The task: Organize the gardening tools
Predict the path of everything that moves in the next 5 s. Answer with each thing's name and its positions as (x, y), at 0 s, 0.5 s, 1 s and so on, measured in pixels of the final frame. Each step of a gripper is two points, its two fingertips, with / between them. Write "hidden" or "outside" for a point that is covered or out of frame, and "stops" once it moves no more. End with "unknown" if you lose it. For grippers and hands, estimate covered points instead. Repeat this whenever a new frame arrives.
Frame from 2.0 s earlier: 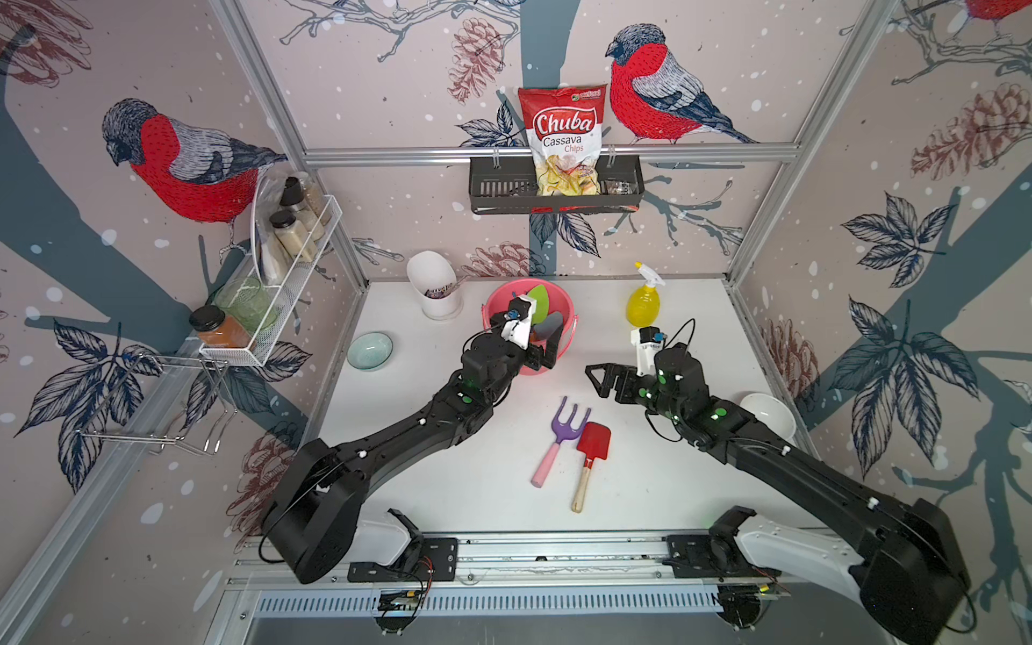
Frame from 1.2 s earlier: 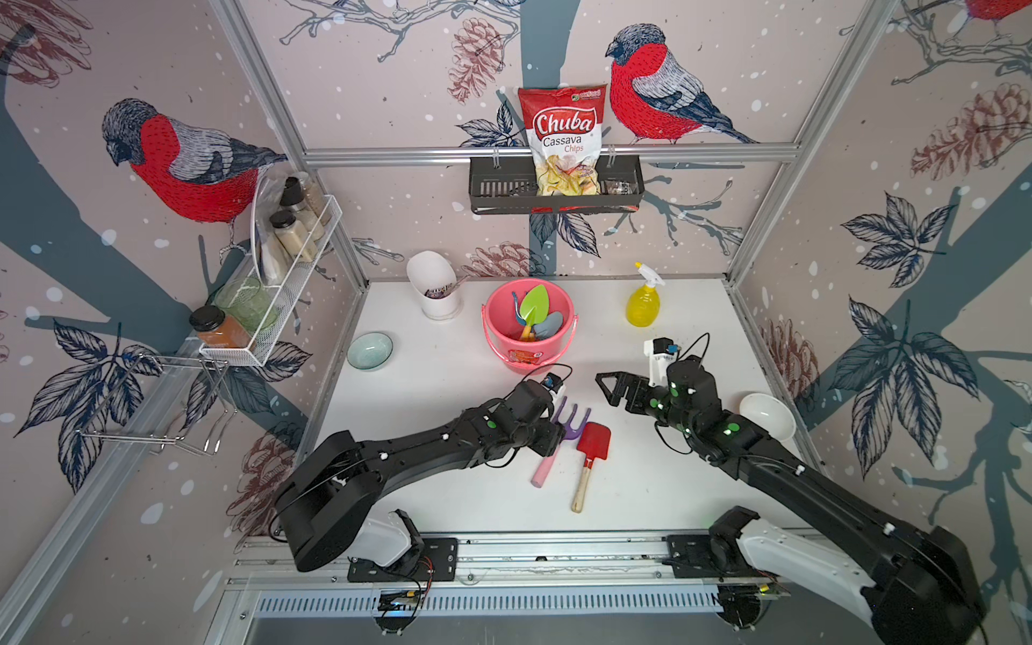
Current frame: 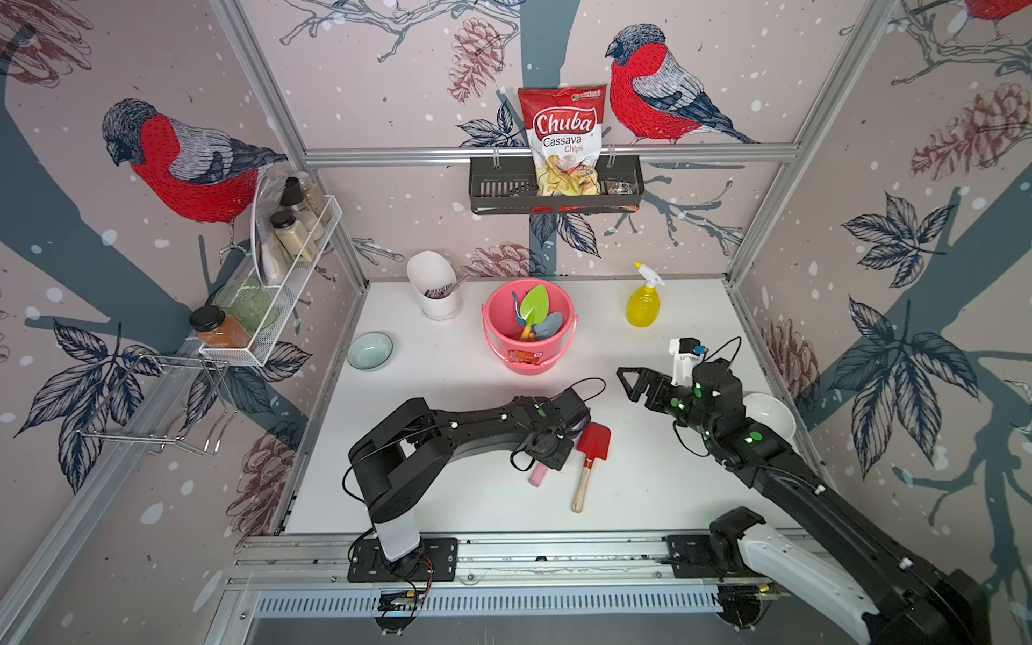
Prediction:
purple hand rake with pink handle: (556, 442) (556, 442) (561, 404) (539, 338) (525, 296) (526, 291) (527, 302) (528, 313) stops
robot's left gripper: (546, 450)/(557, 456) (548, 452)/(554, 455) (555, 427)/(561, 431) (538, 352)/(546, 356) (519, 300)/(526, 303) (523, 299)/(529, 302) (520, 300)/(534, 306) (499, 298)/(537, 311) (495, 320)/(537, 336) (477, 335)/(520, 348) (478, 343)/(520, 357)
robot's right gripper: (619, 371)/(649, 380) (623, 370)/(652, 379) (623, 372)/(651, 381) (607, 393)/(635, 401) (582, 411)/(611, 415) (576, 415)/(606, 420) (569, 432)/(602, 435) (561, 461)/(599, 466) (564, 473)/(604, 481) (576, 469)/(599, 475) (587, 468)/(592, 470)

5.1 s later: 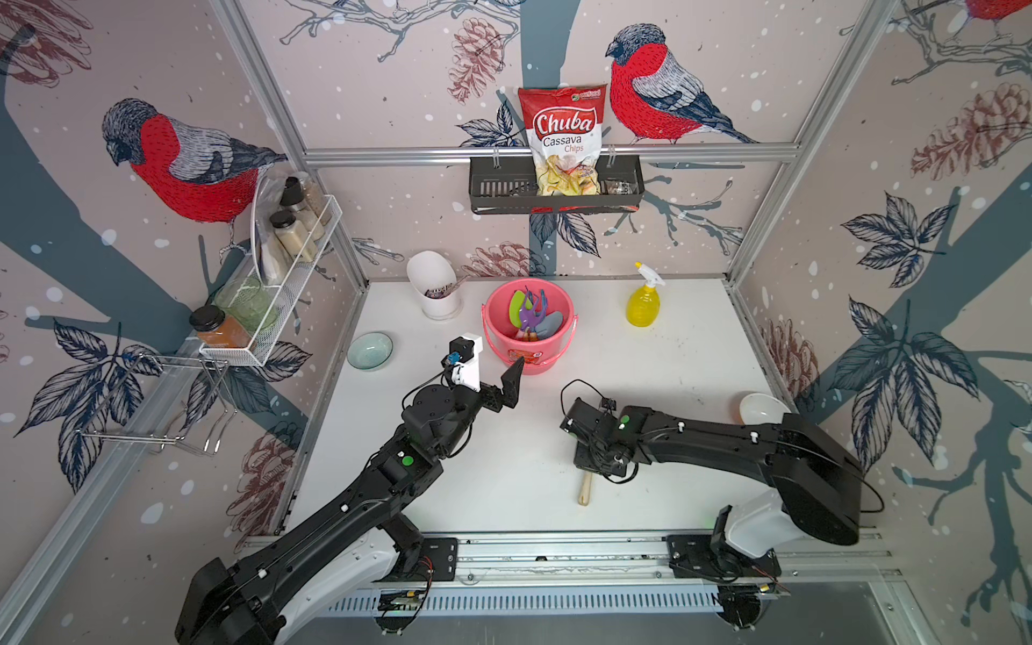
red shovel with wooden handle: (593, 455) (600, 377) (612, 341) (608, 332) (591, 333) (578, 332) (566, 322) (547, 300) (537, 282) (542, 305) (550, 316)
robot's left gripper: (481, 345)/(522, 359) (514, 357)/(547, 382) (548, 371)/(569, 402) (568, 368)/(582, 400) (574, 371)/(584, 397) (579, 377)/(581, 383) (571, 365)/(576, 373) (548, 316)/(555, 321) (540, 308)/(547, 312) (530, 302)/(554, 317) (522, 292)/(554, 311)
robot's right gripper: (586, 461)/(592, 463) (593, 387)/(601, 389) (604, 351)/(612, 353) (591, 345)/(598, 345) (573, 348)/(579, 346) (566, 354)/(573, 352) (568, 357)/(608, 347) (597, 354)/(637, 350) (607, 357)/(647, 355) stops

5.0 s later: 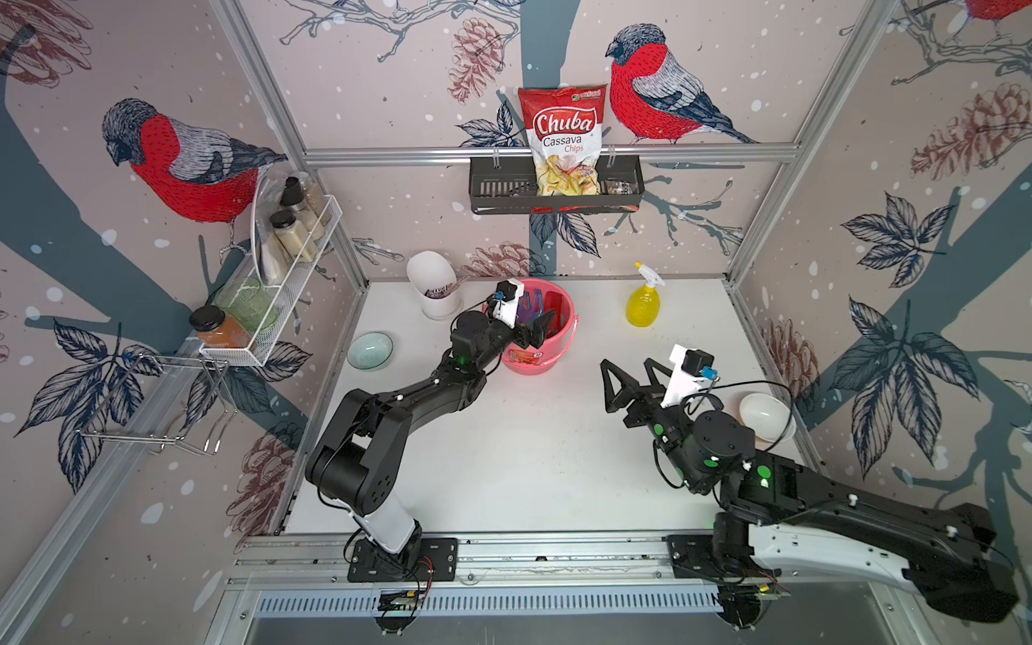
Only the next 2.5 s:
robot's left gripper: (522, 292)/(554, 311) (484, 323)/(523, 340) (424, 359)/(467, 361) (386, 375)/(428, 367) (395, 374)/(435, 368) (394, 366)/(434, 360)
robot's right gripper: (605, 362)/(646, 361) (655, 345)/(699, 357) (705, 362)/(747, 384) (709, 369)/(753, 388) (700, 364)/(744, 378) (691, 359)/(735, 371)

